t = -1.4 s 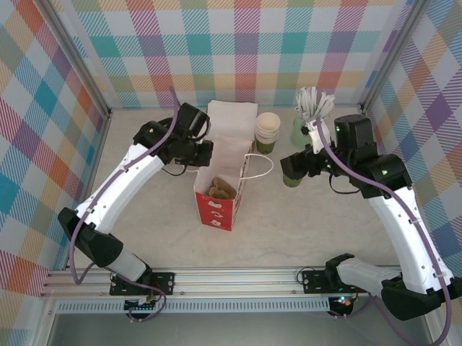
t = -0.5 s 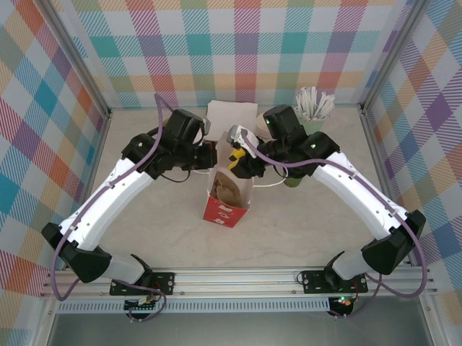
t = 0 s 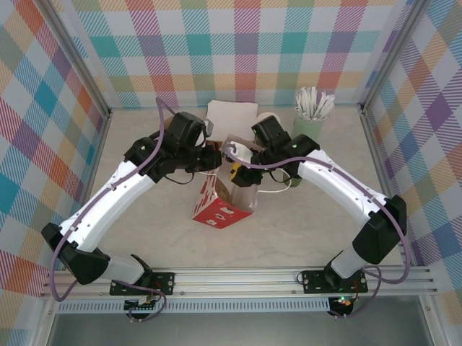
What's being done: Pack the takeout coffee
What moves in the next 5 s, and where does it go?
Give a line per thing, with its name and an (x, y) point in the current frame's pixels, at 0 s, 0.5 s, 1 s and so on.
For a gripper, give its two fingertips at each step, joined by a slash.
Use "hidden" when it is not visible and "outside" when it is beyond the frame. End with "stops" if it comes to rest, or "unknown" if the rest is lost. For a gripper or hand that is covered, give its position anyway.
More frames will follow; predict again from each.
red paper bag: (228, 185) (229, 186) (230, 186) (230, 186) (233, 185) (250, 186) (239, 187) stops
brown pulp cup carrier: (220, 194) (221, 194) (221, 194) (222, 195) (226, 194) (243, 195) (235, 196) stops
robot's left gripper: (220, 160)/(220, 160) (221, 159)/(221, 159) (225, 160)/(225, 160) (225, 161)/(225, 160) (227, 159)/(227, 159) (233, 163)/(233, 163) (224, 166)/(224, 166) (212, 171)/(212, 171) (210, 173)/(210, 173) (206, 175)/(207, 175) (205, 174)/(205, 174)
robot's right gripper: (231, 180)/(232, 173) (240, 188)/(241, 180) (239, 188)/(240, 179) (238, 189)/(239, 179) (242, 187)/(242, 177) (254, 191)/(255, 181) (249, 190)/(250, 179) (246, 192)/(247, 179) (246, 197)/(246, 181) (243, 199)/(243, 181) (243, 202)/(242, 184)

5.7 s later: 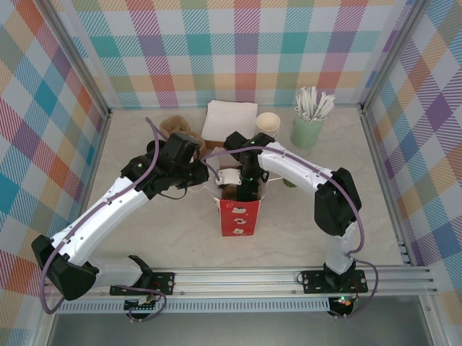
robot's left gripper: (206, 173)/(206, 173) (204, 173)/(206, 172) (190, 174)/(204, 170) (185, 162)/(201, 154) (202, 154)/(217, 149) (205, 153)/(216, 150) stops
robot's right gripper: (243, 204)/(242, 185) (242, 205)/(241, 186) (239, 204)/(238, 186) (239, 202)/(237, 183) (239, 203)/(238, 183) (241, 205)/(240, 185) (241, 210)/(240, 192) (239, 208)/(238, 196) stops

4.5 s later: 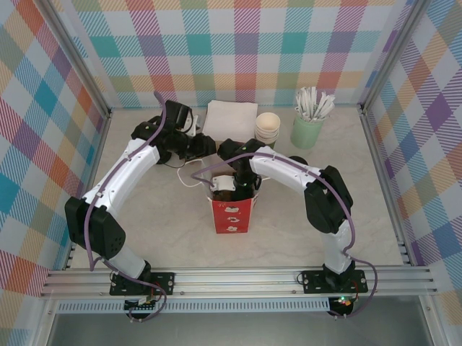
red paper bag: (230, 187) (232, 187) (234, 188) (237, 189) (237, 189) (238, 188) (240, 188) (241, 187) (240, 186) (239, 184) (236, 183)
brown pulp cup carrier: (230, 196) (231, 195) (232, 195) (235, 194) (235, 194) (236, 192) (237, 191) (238, 191) stops
robot's right gripper: (237, 206)/(236, 196) (236, 204)/(236, 198) (236, 201)/(236, 196) (236, 195)/(235, 191) (236, 194)/(235, 191) (236, 193)/(235, 189) (236, 192)/(236, 186) (236, 195)/(235, 180) (234, 196)/(234, 178) (233, 193)/(233, 174) (233, 179)/(236, 154)

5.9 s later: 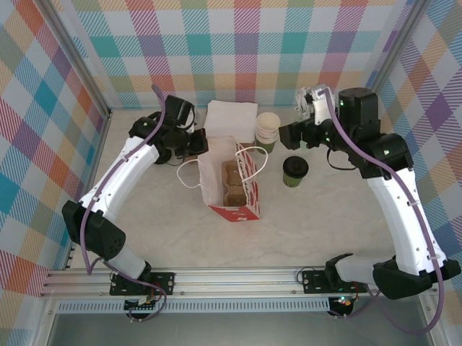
brown pulp cup carrier: (234, 186) (232, 186) (230, 186) (230, 186) (230, 186) (228, 187) (224, 191) (225, 186) stops
robot's left gripper: (205, 149)/(206, 149) (204, 147)/(207, 146) (195, 145)/(209, 143) (202, 134)/(221, 138) (201, 141)/(215, 145) (203, 144)/(206, 144) (194, 152)/(194, 152) (178, 149)/(199, 145) (176, 142)/(201, 144) stops
robot's right gripper: (282, 127)/(310, 116) (300, 137)/(329, 134) (303, 144)/(333, 141) (304, 150)/(333, 146) (304, 154)/(333, 149) (302, 155)/(330, 151) (297, 164)/(324, 163) (294, 174)/(320, 176) (289, 178)/(314, 181) (283, 170)/(308, 172) (282, 167)/(306, 167)

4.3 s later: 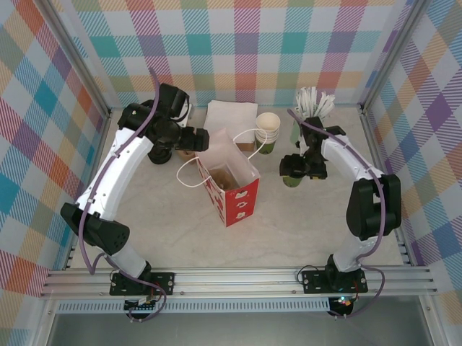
green cup with black lid: (294, 172) (294, 169) (294, 167) (298, 168) (300, 166) (292, 155) (266, 151) (242, 162) (232, 169) (228, 170) (225, 172)
robot's left gripper: (176, 142)/(202, 144) (176, 142)/(202, 144) (175, 142)/(202, 144) (173, 145)/(200, 145) (160, 154)/(187, 150) (160, 170)/(186, 163) (163, 171)/(188, 163) (169, 177)/(192, 169) (175, 181)/(188, 176) (177, 184)/(183, 182) (178, 184)/(182, 183)
robot's right gripper: (285, 175)/(310, 177) (282, 168)/(307, 168) (282, 166)/(305, 165) (285, 165)/(306, 163) (290, 170)/(313, 167) (285, 151)/(311, 147) (256, 150)/(280, 142) (228, 164)/(251, 155) (220, 171)/(242, 162) (216, 177)/(238, 168) (212, 176)/(234, 168)

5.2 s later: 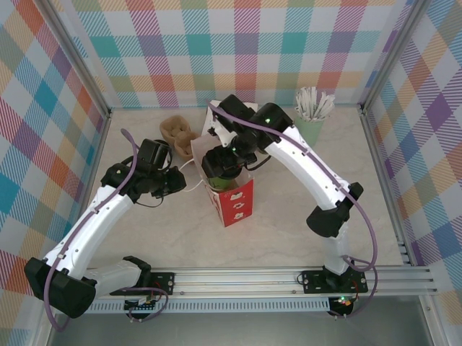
green cup with black lid: (224, 173) (222, 175) (230, 175) (231, 177) (229, 180) (228, 183) hidden hidden hidden hidden hidden
robot's right gripper: (210, 173)/(232, 164) (209, 174)/(231, 166) (215, 177)/(238, 168) (222, 178)/(244, 168) (217, 186)/(239, 176) (216, 189)/(238, 180) (218, 192)/(238, 183) (219, 194)/(240, 185) (221, 198)/(240, 188) stops

